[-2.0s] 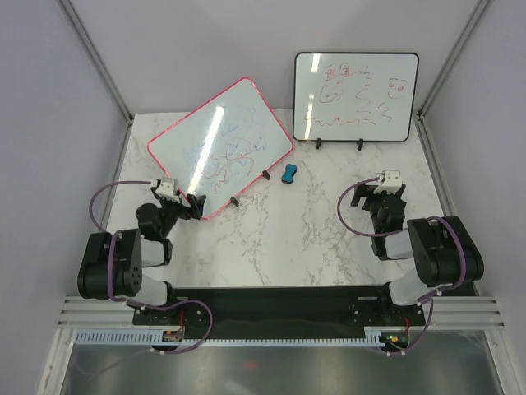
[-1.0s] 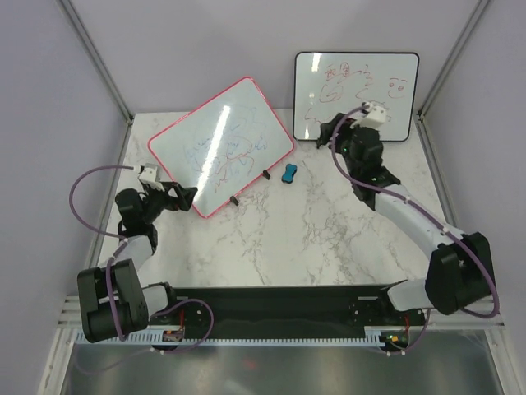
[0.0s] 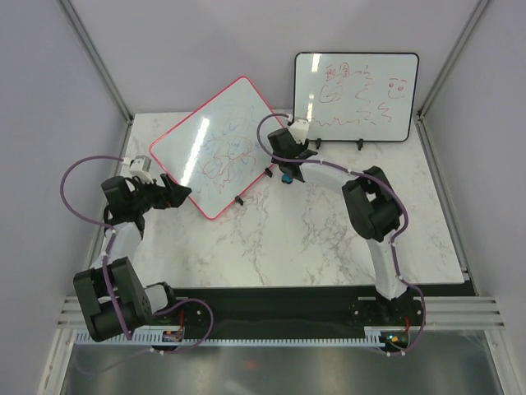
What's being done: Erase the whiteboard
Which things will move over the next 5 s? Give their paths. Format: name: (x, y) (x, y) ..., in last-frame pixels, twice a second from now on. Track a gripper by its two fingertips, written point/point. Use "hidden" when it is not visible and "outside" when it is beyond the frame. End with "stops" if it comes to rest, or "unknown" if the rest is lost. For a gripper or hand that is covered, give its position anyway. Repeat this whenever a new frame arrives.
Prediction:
blue bone-shaped eraser: (288, 174) hidden (288, 174) hidden hidden (267, 150) (206, 137) (192, 148) (216, 132) (191, 153) (237, 122)
left gripper: (192, 190)/(177, 207) (192, 188)/(177, 204) (192, 186)/(177, 203) (192, 186)/(177, 202) (191, 184)/(178, 198) (187, 181)/(180, 188) stops
right gripper: (278, 165)/(297, 174) (280, 173)/(297, 181) (281, 173)/(297, 181) (283, 174)/(296, 180) (282, 170)/(291, 171) (266, 154)/(271, 147) (206, 142)/(212, 134) (192, 153)/(198, 145) (215, 137)/(221, 130) (191, 159)/(197, 151) (234, 125)/(242, 121)

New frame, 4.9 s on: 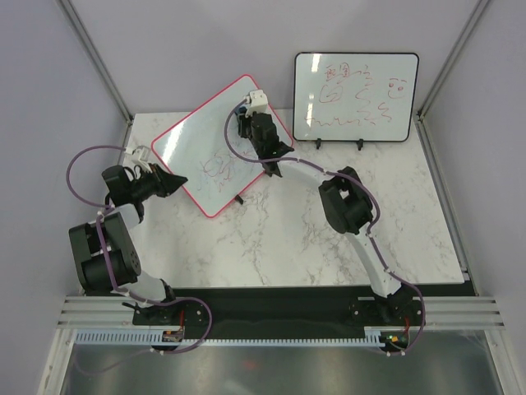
blue bone-shaped eraser: (242, 116) (202, 156) (222, 145) (205, 161) (245, 142) (218, 161) (213, 164) (204, 179) (226, 168) (205, 184) (198, 186)
right gripper: (239, 119)/(247, 115) (202, 162)/(208, 154) (221, 150)/(228, 144) (204, 166)/(210, 159) (243, 146)/(249, 138) (216, 166)/(222, 159) (211, 169)/(217, 162) (202, 184)/(209, 177) (223, 172)/(231, 166) (203, 187)/(210, 181) (197, 190)/(203, 183)

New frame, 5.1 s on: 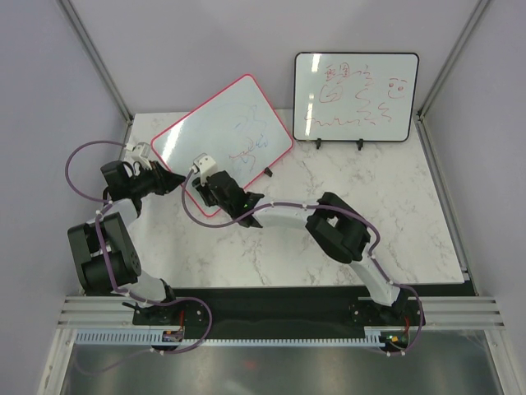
blue bone-shaped eraser: (199, 185) (203, 190) (212, 195) (233, 165) (209, 188) (241, 167) (225, 175) (251, 165) (242, 164) (238, 155) (255, 151)
right gripper: (197, 189)/(204, 183) (201, 194)/(208, 187) (210, 199)/(216, 193) (232, 170)/(237, 162) (208, 193)/(213, 185) (240, 171)/(245, 163) (224, 180)/(229, 172) (251, 170)/(255, 162) (242, 169)/(246, 160) (236, 160)/(239, 151) (253, 156)/(258, 148)

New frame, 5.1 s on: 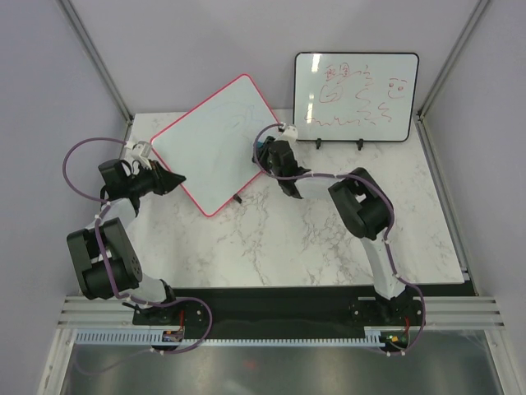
blue bone-shaped eraser: (259, 151) (237, 144) (250, 135) (233, 140) (256, 144) (263, 134) (245, 120) (263, 133) (235, 120) (236, 119) (254, 117)
right gripper: (256, 156)/(261, 147) (236, 149)/(240, 140) (248, 140)/(252, 131) (232, 145)/(235, 136) (254, 148)/(258, 140) (261, 139)/(266, 130) (243, 125)/(247, 116) (262, 138)/(266, 130) (234, 125)/(238, 116) (236, 124)/(240, 115) (253, 122)/(258, 114)

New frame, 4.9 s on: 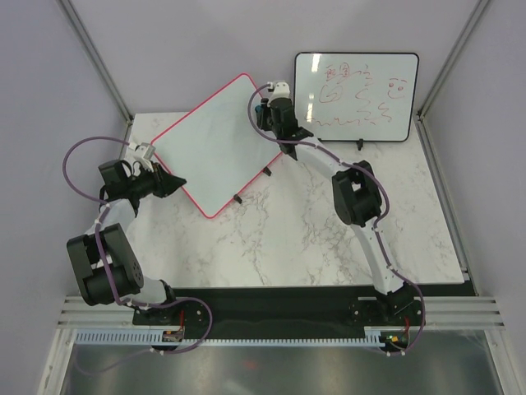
blue bone-shaped eraser: (260, 114) (221, 133) (273, 129) (239, 102) (231, 106) (252, 104) (237, 110) (253, 109) (249, 110) (251, 117) (245, 105)
right gripper: (258, 119)/(263, 111) (221, 138)/(225, 130) (271, 134)/(276, 126) (238, 107)/(243, 99) (230, 111)/(234, 103) (250, 109)/(255, 101) (236, 115)/(241, 106) (251, 114)/(256, 106) (248, 115)/(252, 107) (250, 121)/(255, 113) (244, 110)/(248, 102)

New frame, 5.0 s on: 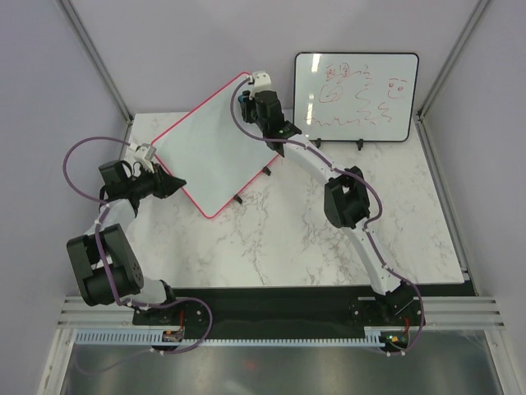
blue bone-shaped eraser: (244, 105) (245, 115) (236, 93) (237, 101) (255, 92) (212, 103) (179, 132) (201, 117) (183, 124) (218, 99) (237, 91)
right gripper: (243, 109)/(247, 101) (245, 120)/(249, 112) (234, 98)/(240, 92) (234, 105)/(241, 99) (251, 96)/(259, 92) (209, 107)/(217, 103) (177, 137)/(184, 131) (199, 122)/(206, 117) (180, 129)/(188, 124) (215, 102)/(223, 99) (233, 94)/(241, 93)

